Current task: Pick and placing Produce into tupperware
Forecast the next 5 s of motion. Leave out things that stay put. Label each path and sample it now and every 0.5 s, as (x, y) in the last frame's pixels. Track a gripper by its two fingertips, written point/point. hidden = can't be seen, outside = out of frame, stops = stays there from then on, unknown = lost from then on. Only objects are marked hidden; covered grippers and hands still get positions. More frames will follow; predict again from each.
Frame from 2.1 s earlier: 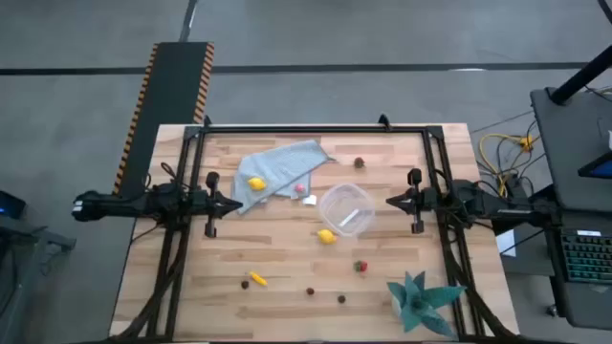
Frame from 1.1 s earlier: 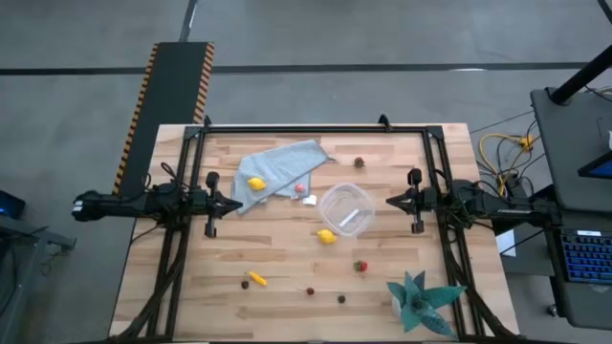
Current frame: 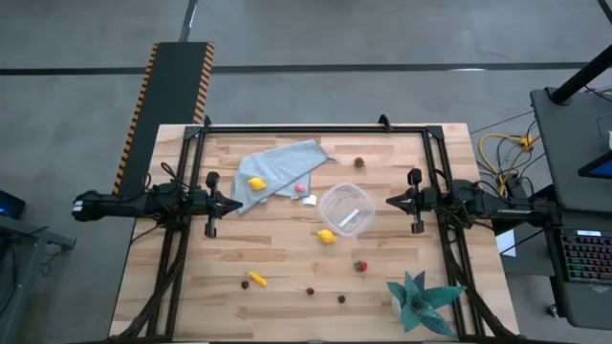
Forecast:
clear plastic container: (346, 209) (346, 209) (346, 209) (346, 209) (346, 209) (346, 209) (346, 209) (346, 209) (351, 207) (360, 214) (360, 214)
robot's left gripper: (244, 207)/(244, 207) (244, 207)/(244, 207) (244, 207)/(244, 207) (244, 206)/(244, 206) (241, 190)/(241, 191) (248, 171)/(251, 180) (262, 171)/(265, 181) (256, 168)/(260, 177) stops
robot's right gripper: (385, 201)/(385, 201) (385, 201)/(385, 201) (385, 201)/(385, 201) (385, 201)/(385, 201) (389, 189)/(389, 183) (380, 169)/(386, 155) (369, 160)/(374, 148) (360, 173)/(365, 161) (359, 175)/(363, 163) (357, 169)/(361, 158) (356, 160)/(364, 151)

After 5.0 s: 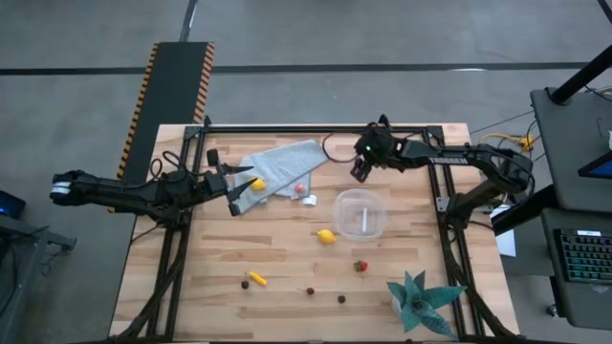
robot's right gripper: (356, 160)/(364, 151) (356, 156)/(364, 147) (352, 159)/(361, 152) (352, 160)/(362, 154) (353, 162)/(363, 157) (355, 166)/(365, 161) (352, 164)/(362, 159) (353, 165)/(363, 159) (356, 163)/(361, 160) (356, 164)/(361, 160) (344, 156)/(349, 152)

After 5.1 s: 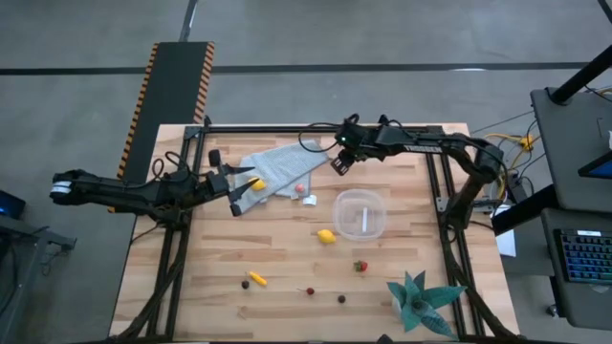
red strawberry: hidden (346, 151) (350, 166) (356, 173) (361, 177) (366, 181) (365, 189) hidden hidden hidden hidden
robot's right gripper: (342, 155)/(347, 150) (338, 154)/(342, 147) (346, 173)/(347, 165) (349, 177)/(349, 169) (353, 180)/(353, 172) (363, 187)/(364, 180) (362, 196)/(364, 189) (362, 205)/(363, 198) (365, 211)/(366, 205) stops

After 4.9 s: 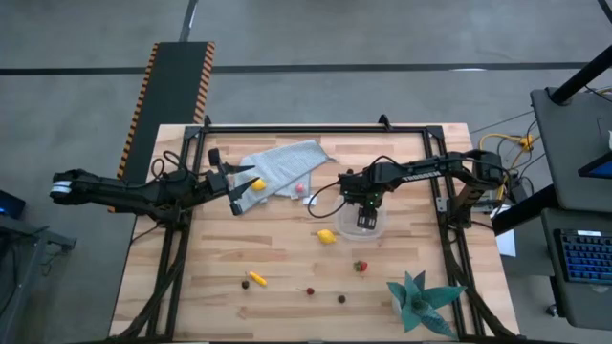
robot's right gripper: (366, 215)/(367, 207) (365, 216)/(367, 205) (358, 214)/(362, 202) (353, 204)/(355, 191) (383, 229)/(378, 213) (395, 259)/(389, 242) (386, 266)/(382, 249) (373, 257)/(376, 241) (359, 257)/(367, 243) (354, 266)/(357, 250) (357, 271)/(357, 256)

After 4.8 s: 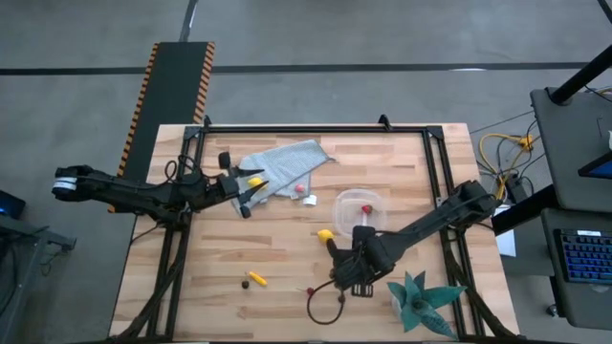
robot's right gripper: (356, 270)/(357, 254) (356, 272)/(356, 257) (354, 274)/(353, 260) (356, 277)/(355, 262) (356, 277)/(356, 262) (357, 275)/(356, 260) (356, 272)/(356, 263) (356, 269)/(356, 267) (356, 268)/(356, 268) (355, 268)/(355, 268) (345, 261)/(345, 260)

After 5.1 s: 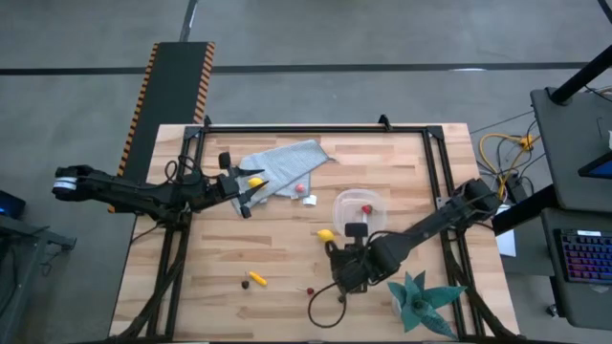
robot's right gripper: (344, 254)/(344, 254) (342, 225)/(342, 225) (345, 205)/(345, 205) (356, 202)/(356, 202) (352, 202)/(352, 201) (354, 202)/(354, 202) (352, 202)/(352, 202) (352, 205)/(352, 202) (350, 202)/(350, 199) (346, 203)/(346, 199) (346, 234)/(345, 229)

